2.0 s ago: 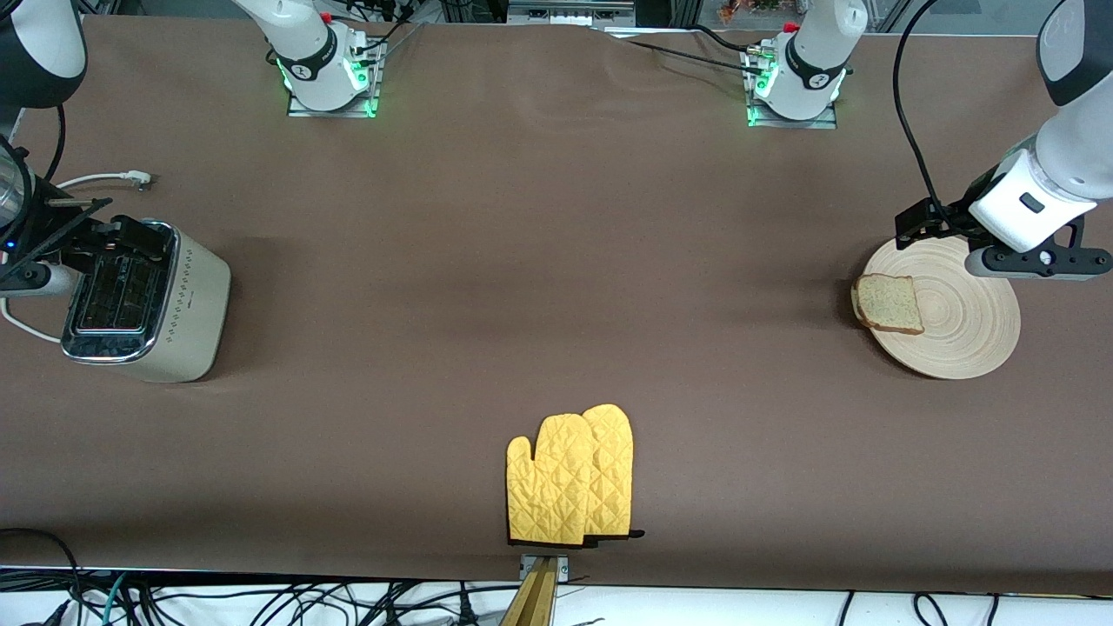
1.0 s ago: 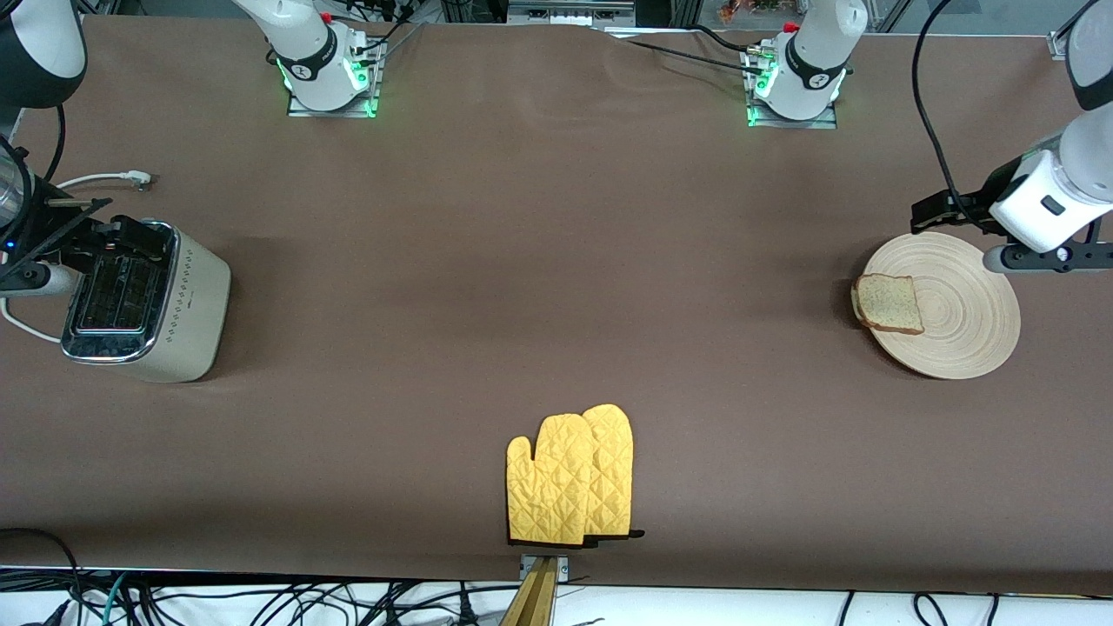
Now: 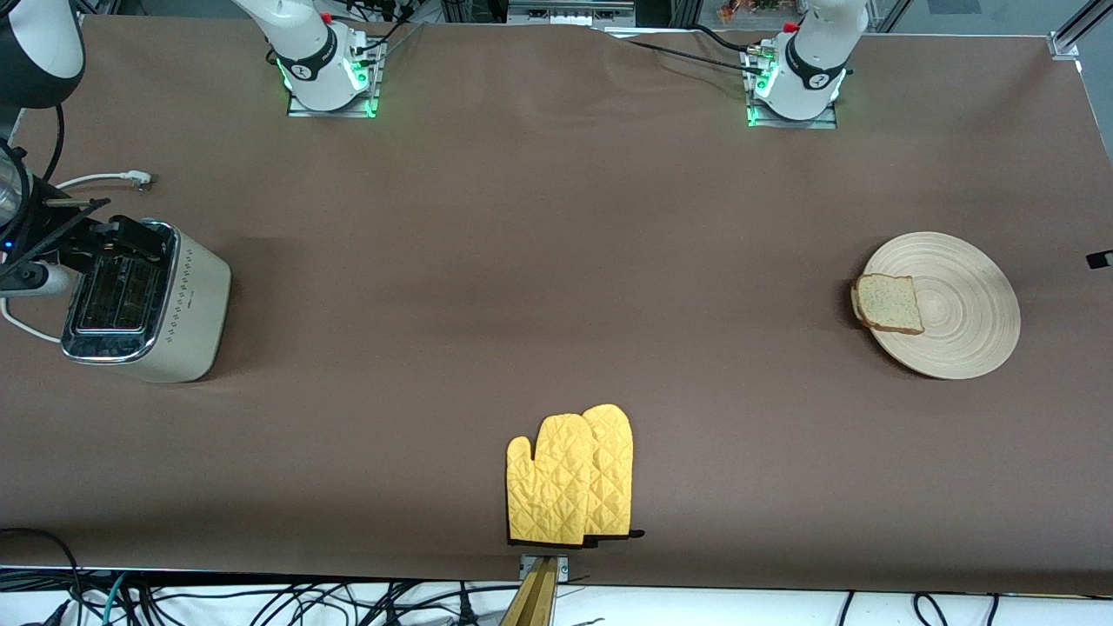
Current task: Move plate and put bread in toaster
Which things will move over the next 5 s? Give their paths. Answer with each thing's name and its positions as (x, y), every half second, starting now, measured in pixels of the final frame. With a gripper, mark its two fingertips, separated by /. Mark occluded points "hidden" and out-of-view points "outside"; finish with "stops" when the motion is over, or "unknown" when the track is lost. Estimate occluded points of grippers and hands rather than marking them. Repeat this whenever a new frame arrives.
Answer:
round wooden plate: (941, 304) (941, 304) (941, 304) (941, 304) (941, 304) (941, 304) (929, 305) (884, 309) (832, 316) (752, 336) (675, 340)
slice of bread: (887, 303) (887, 303) (887, 303) (887, 303) (887, 303) (886, 303) (871, 301) (829, 296) (780, 297) (701, 322) (625, 326)
robot's left gripper: (1089, 261)/outside outside (1081, 263)/(1078, 268) (1024, 283)/(1017, 291) (1008, 287)/(1003, 297) (995, 296)/(994, 298) (996, 296)/(995, 297) (966, 303)/(966, 304) (893, 325)/(892, 326) (810, 342)/(810, 343) (736, 345)/(736, 346)

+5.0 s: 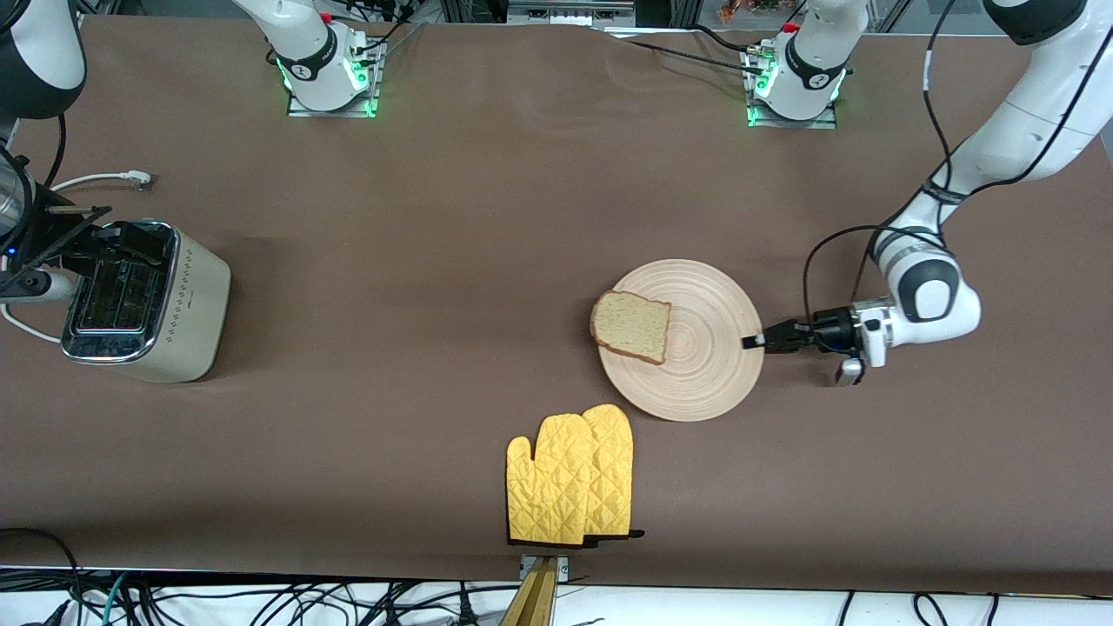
round wooden plate: (682, 339) (608, 344) (589, 338) stops
slice of bread: (631, 325) (560, 334) (542, 332) stops
robot's left gripper: (742, 344)/(742, 345) (670, 343)/(671, 344) (651, 335)/(652, 336) (652, 335)/(658, 341) (707, 338)/(719, 352) (818, 321)/(833, 334) (898, 320)/(934, 330) (976, 318)/(1038, 324) (985, 282)/(1063, 288) (930, 238)/(998, 244) (933, 237)/(1001, 239)
robot's right gripper: (97, 270)/(164, 268) (117, 281)/(181, 279) (146, 287)/(206, 284) (216, 304)/(268, 301) (327, 321)/(375, 323) (405, 332)/(452, 335) (445, 335)/(489, 339) (468, 332)/(511, 334) (478, 334)/(519, 336) (491, 335)/(518, 336) (502, 334)/(516, 334)

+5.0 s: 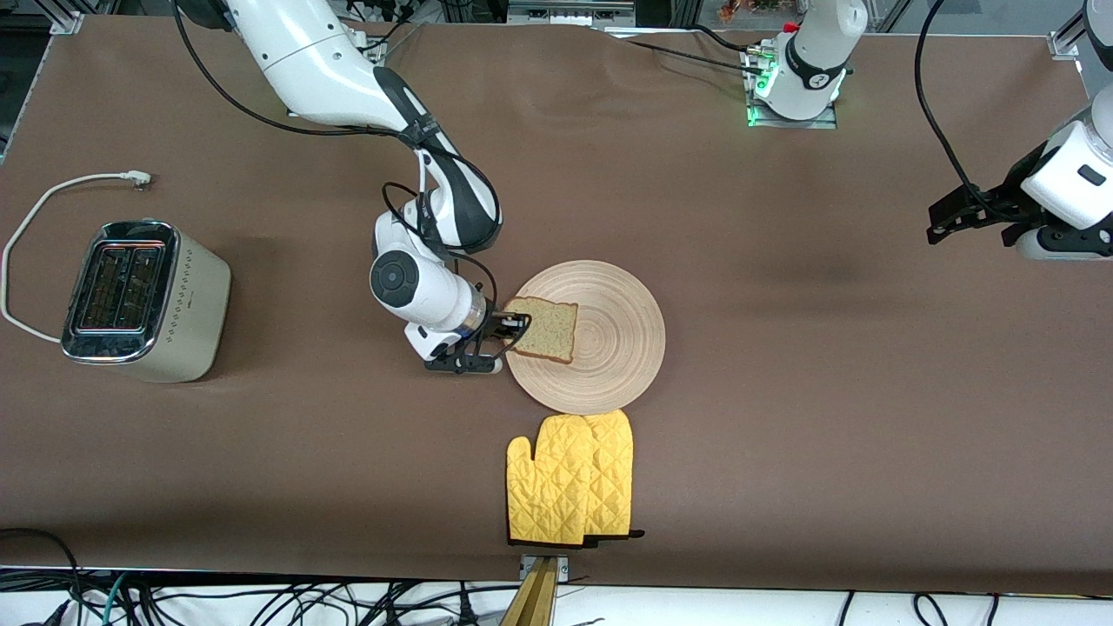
slice of bread: (541, 329) (547, 329) (551, 326) (542, 324) (493, 319) (393, 303) (249, 281) (95, 264) (42, 268) hidden hidden
robot's left gripper: (932, 237)/(1000, 238) (933, 240)/(1001, 241) (930, 243)/(997, 243) (926, 246)/(992, 247) (927, 246)/(993, 247) (927, 246)/(993, 247) (927, 246)/(994, 247) (927, 246)/(993, 246) (900, 248)/(965, 251) (876, 242)/(942, 249) (878, 241)/(944, 248)
robot's right gripper: (502, 334)/(516, 334) (509, 334)/(514, 334) (516, 328)/(520, 328) (508, 329)/(512, 329) (494, 325)/(498, 324) (396, 309)/(400, 309) (206, 292)/(212, 291) (33, 254)/(41, 254) outside outside/(7, 282) (7, 283)/(15, 283)

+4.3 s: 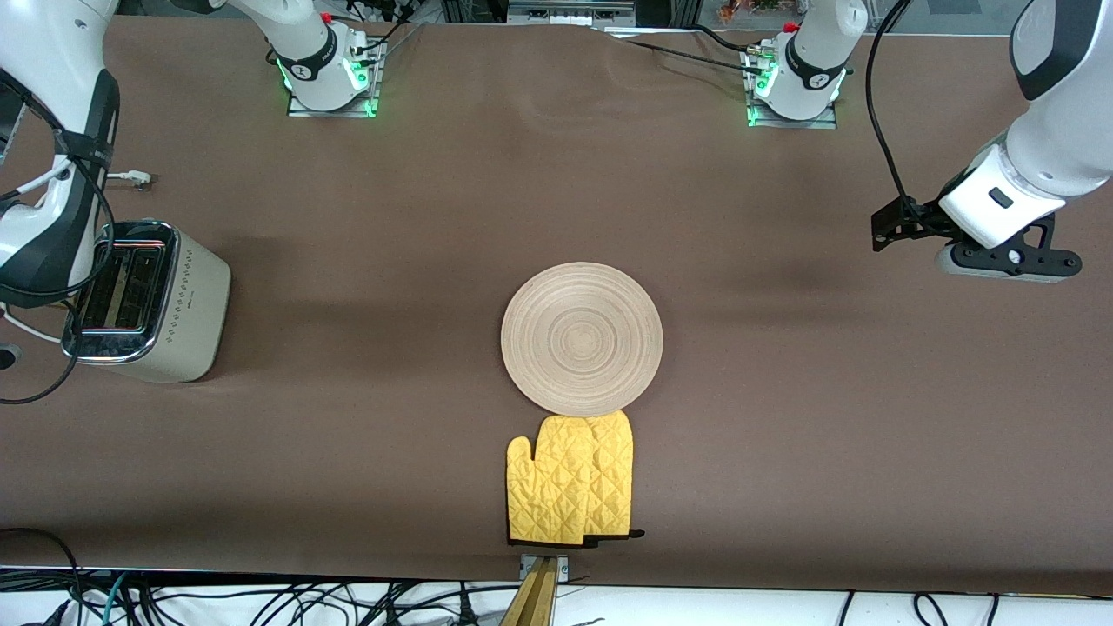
robot's right gripper: outside/(3, 279) (6, 284)/(13, 284) (15, 285)/(23, 285) (35, 306)/(42, 305) (44, 310)/(50, 310) (43, 299)/(50, 300) (55, 306)/(62, 307) (65, 308)/(78, 309) (39, 310)/(102, 314) (35, 311)/(105, 316) (41, 317)/(113, 322)

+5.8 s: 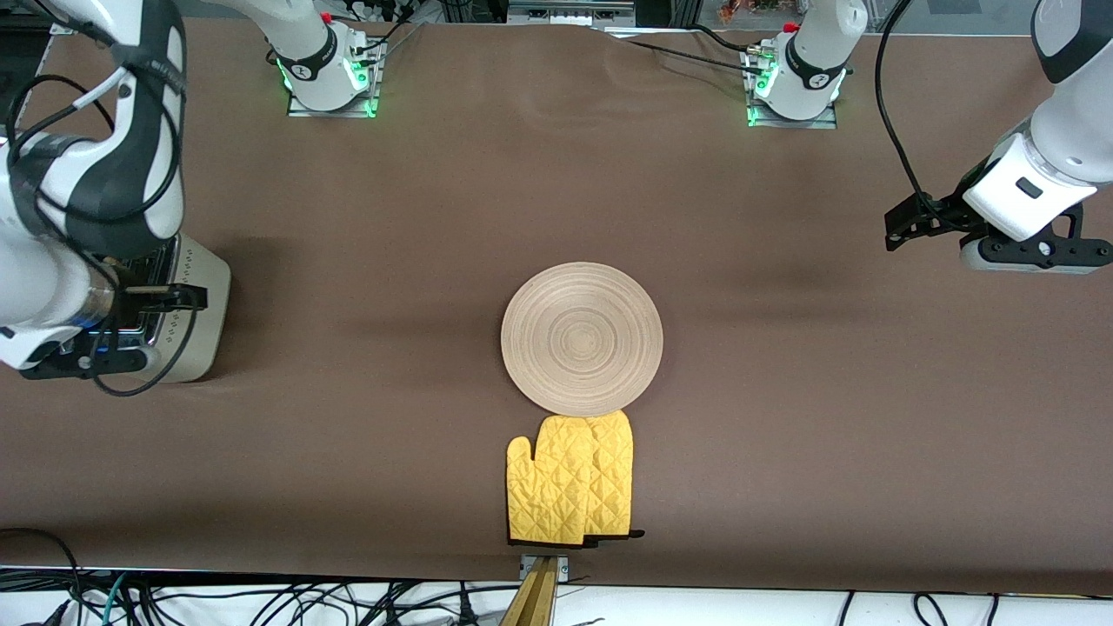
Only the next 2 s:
robot's left gripper: (891, 244)/(959, 246) (889, 244)/(957, 247) (878, 247)/(944, 251) (870, 252)/(937, 256) (881, 267)/(948, 266)
robot's right gripper: (130, 306)/(197, 303) (156, 303)/(220, 289) (105, 284)/(174, 269) (105, 260)/(174, 249) (112, 261)/(180, 251)

